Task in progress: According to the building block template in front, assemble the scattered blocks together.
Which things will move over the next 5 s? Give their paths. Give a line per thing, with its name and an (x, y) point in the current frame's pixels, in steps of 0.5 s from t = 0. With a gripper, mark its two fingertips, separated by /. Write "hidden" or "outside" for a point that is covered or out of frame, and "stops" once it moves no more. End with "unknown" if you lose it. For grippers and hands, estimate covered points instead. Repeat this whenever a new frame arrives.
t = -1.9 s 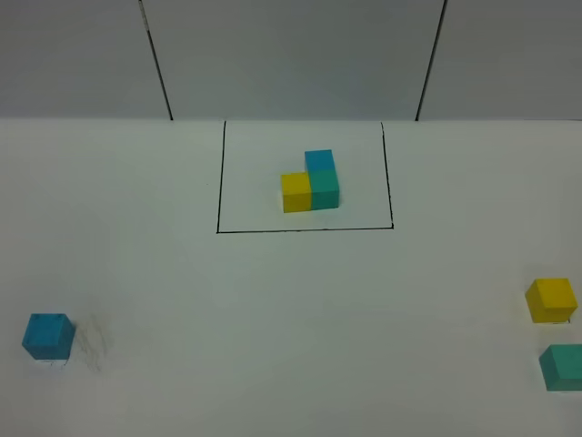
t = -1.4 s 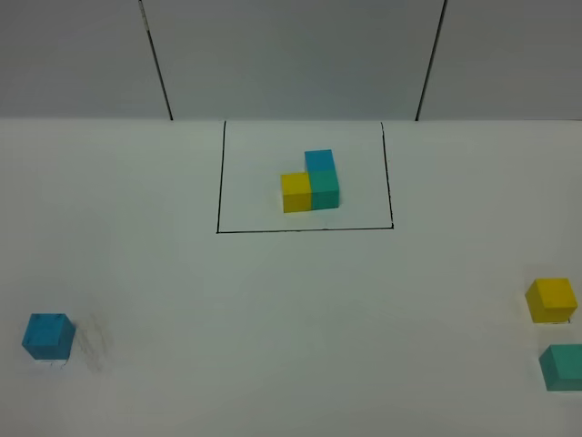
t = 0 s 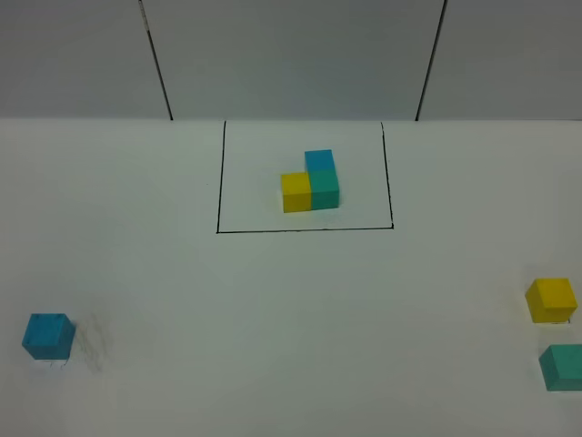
blue cube: (49, 336) (49, 336) (49, 336) (49, 336) (49, 336) (49, 336) (49, 336) (49, 336) (50, 336) (66, 318) (144, 257)
left gripper: outside outside outside (27, 299)/(0, 300) (59, 306)/(0, 308) (64, 318)/(0, 319) (68, 325)/(0, 326) (76, 332)/(5, 334) (81, 338)/(18, 340) (83, 321)/(42, 317) (153, 266)/(133, 249)

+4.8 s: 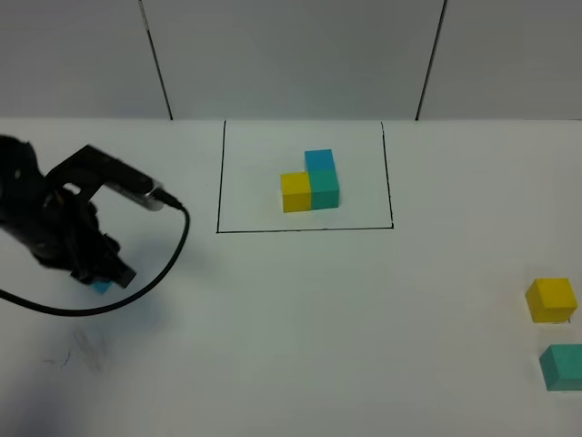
blue cube: (97, 273) (244, 223) (316, 240) (344, 273) (342, 284) stops
left gripper: (110, 280)/(81, 267) (245, 235)/(242, 212) (314, 253)/(319, 228) (341, 287)/(346, 262) (339, 297)/(343, 271) (336, 297)/(341, 271) (332, 302)/(339, 256) (264, 187)/(246, 153) (191, 62)/(145, 42) outside outside

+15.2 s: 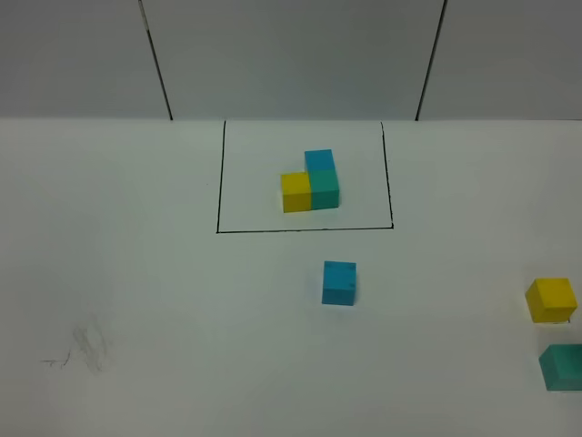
green cube: (565, 367) (565, 367) (565, 367) (565, 367) (565, 367) (565, 367) (563, 367) (557, 370) (475, 361) (437, 333) (390, 322)
right gripper: outside (579, 344)/(580, 344) (558, 349)/(580, 349) (536, 354)/(580, 353) (533, 370)/(580, 367) (527, 379)/(580, 375) (541, 376)/(580, 374) (538, 380)/(580, 375) (481, 386)/(472, 342) (423, 342)/(453, 337) (368, 327)/(411, 331)

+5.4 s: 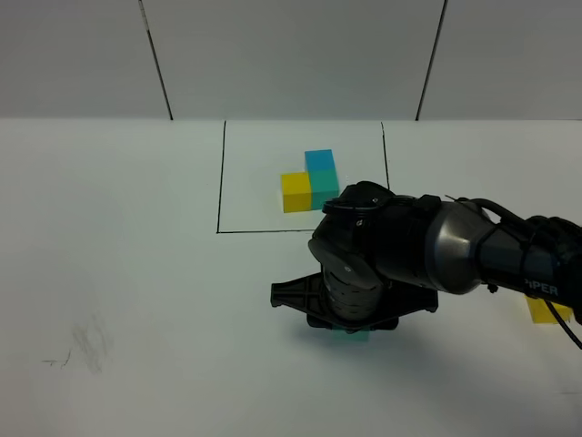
green cube: (351, 320) (335, 319) (333, 322) (331, 326) (333, 321) (336, 315) (338, 309) stops
right gripper: (330, 325)/(372, 326) (315, 324)/(356, 325) (313, 328)/(354, 329) (311, 332)/(352, 333) (313, 328)/(354, 329) (316, 320)/(356, 322) (318, 315)/(358, 316) (318, 314)/(358, 315) (319, 315)/(359, 316) stops

